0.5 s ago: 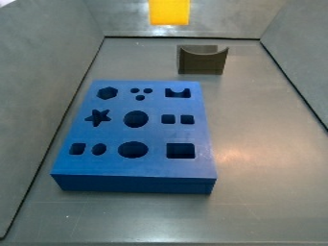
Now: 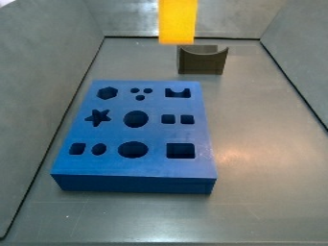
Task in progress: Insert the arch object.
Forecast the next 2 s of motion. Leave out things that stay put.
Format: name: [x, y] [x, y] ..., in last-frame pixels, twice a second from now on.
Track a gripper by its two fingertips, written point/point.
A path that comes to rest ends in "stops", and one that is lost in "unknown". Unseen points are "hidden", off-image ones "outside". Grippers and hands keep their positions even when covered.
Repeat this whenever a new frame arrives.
yellow arch block: [177, 11] [172, 36] [176, 52] [179, 67] [180, 88]
robot gripper: outside [154, 34]/[190, 34] [158, 50]/[193, 50] [163, 66]/[196, 66] [166, 89]/[195, 90]

